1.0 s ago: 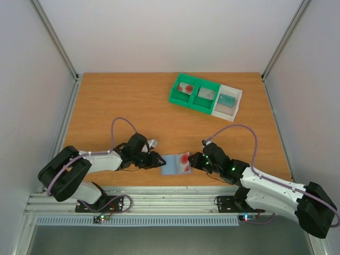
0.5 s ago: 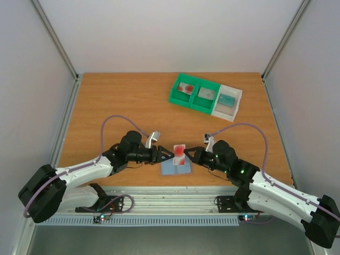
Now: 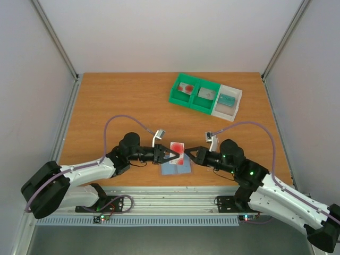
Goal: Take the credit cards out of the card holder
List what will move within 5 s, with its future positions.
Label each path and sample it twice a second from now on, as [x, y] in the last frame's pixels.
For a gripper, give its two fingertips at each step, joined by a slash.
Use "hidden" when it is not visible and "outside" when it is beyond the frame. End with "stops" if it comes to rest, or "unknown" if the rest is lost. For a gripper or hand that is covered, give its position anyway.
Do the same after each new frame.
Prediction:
white card with red circles: [177, 153] [173, 166] [172, 172] [175, 155] [181, 134] [187, 107] [186, 89] [186, 85] [186, 86] stops
robot's left gripper: [179, 155]/[179, 155] [174, 168]/[174, 168] [173, 175]/[173, 175] [166, 164]/[173, 174] [150, 152]/[164, 160] [142, 151]/[160, 158] [145, 151]/[162, 158] [146, 152]/[162, 158] [145, 154]/[161, 161] stops
robot's right gripper: [185, 151]/[187, 151] [187, 156]/[190, 154] [178, 166]/[179, 166] [180, 158]/[180, 158] [187, 132]/[187, 132] [191, 106]/[191, 106] [191, 89]/[191, 89] [188, 82]/[188, 82] [186, 85]/[187, 85] [186, 81]/[187, 81] [188, 81]/[188, 81]

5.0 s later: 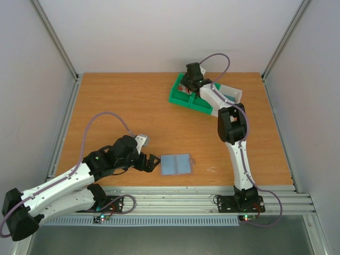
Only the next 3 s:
robot's left gripper: [143, 155]/[160, 161] [142, 154]/[159, 160] [138, 153]/[156, 158] [128, 143]/[148, 148] [122, 138]/[143, 140] [117, 130]/[139, 133] [118, 135]/[139, 139]
robot's right gripper: [188, 81]/[188, 81] [187, 81]/[189, 83] [183, 78]/[189, 82] [186, 84]/[196, 91] [190, 107]/[207, 113] [204, 129]/[220, 132] [206, 139]/[221, 142]

